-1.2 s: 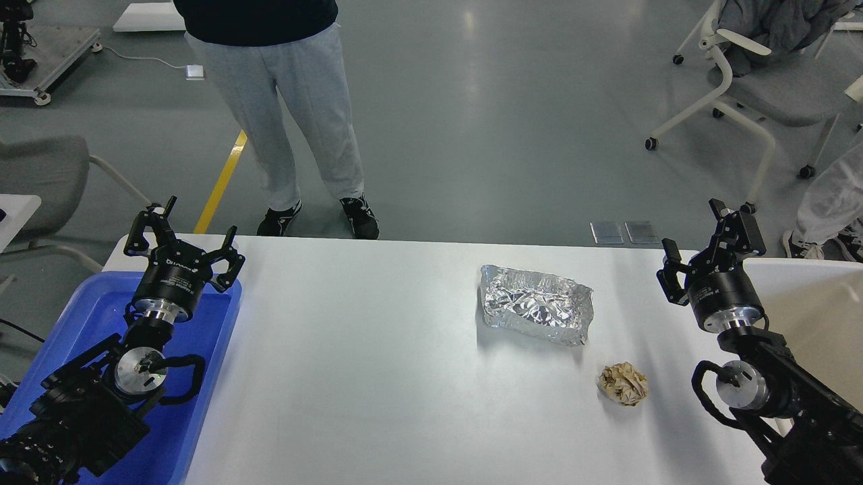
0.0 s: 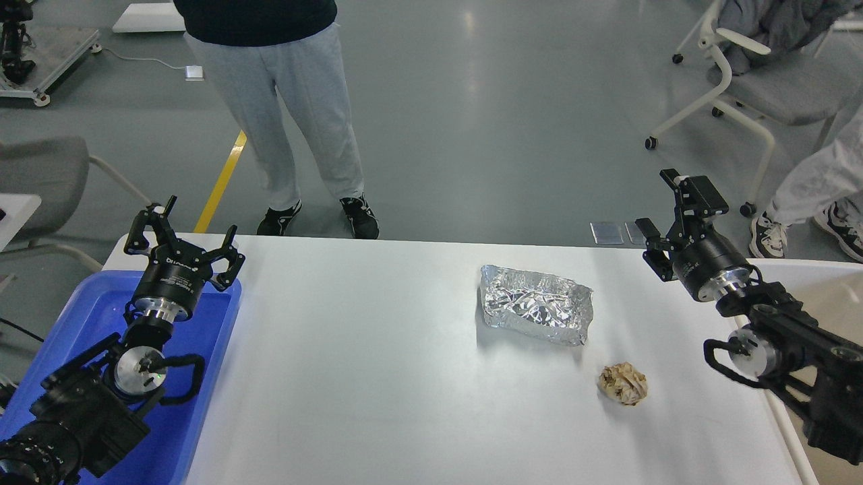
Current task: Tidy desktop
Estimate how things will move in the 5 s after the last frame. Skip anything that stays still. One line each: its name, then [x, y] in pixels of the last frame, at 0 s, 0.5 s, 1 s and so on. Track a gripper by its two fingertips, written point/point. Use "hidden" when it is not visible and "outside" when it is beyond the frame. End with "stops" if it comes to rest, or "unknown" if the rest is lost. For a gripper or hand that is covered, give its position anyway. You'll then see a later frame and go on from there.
crumpled aluminum foil tray: [535, 304] [535, 304] [535, 304] [535, 304] [535, 304] [535, 304] [535, 304] [538, 288] [549, 257] [581, 196] [615, 165]
robot's right gripper: [674, 162]/[650, 206] [610, 184]/[621, 228] [569, 248]/[605, 270] [566, 277]/[607, 296] [557, 290]/[597, 307] [571, 296]/[599, 308] [577, 303]/[583, 305] [577, 303]/[577, 303] [598, 245]/[598, 245] [633, 171]/[633, 171] [673, 141]/[673, 141]

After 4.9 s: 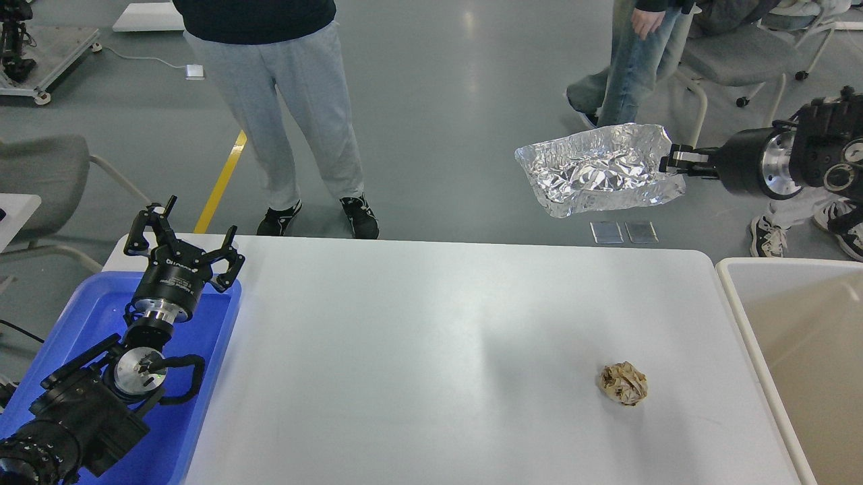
crumpled aluminum foil tray: [599, 170] [688, 181] [783, 204] [820, 255] [843, 299] [840, 323] [838, 350] [826, 459] hidden hidden hidden
robot's right gripper: [661, 143]/[661, 143] [752, 165]/[752, 165] [843, 223]/[843, 223] outside outside outside outside outside outside outside [825, 221]/[790, 266]

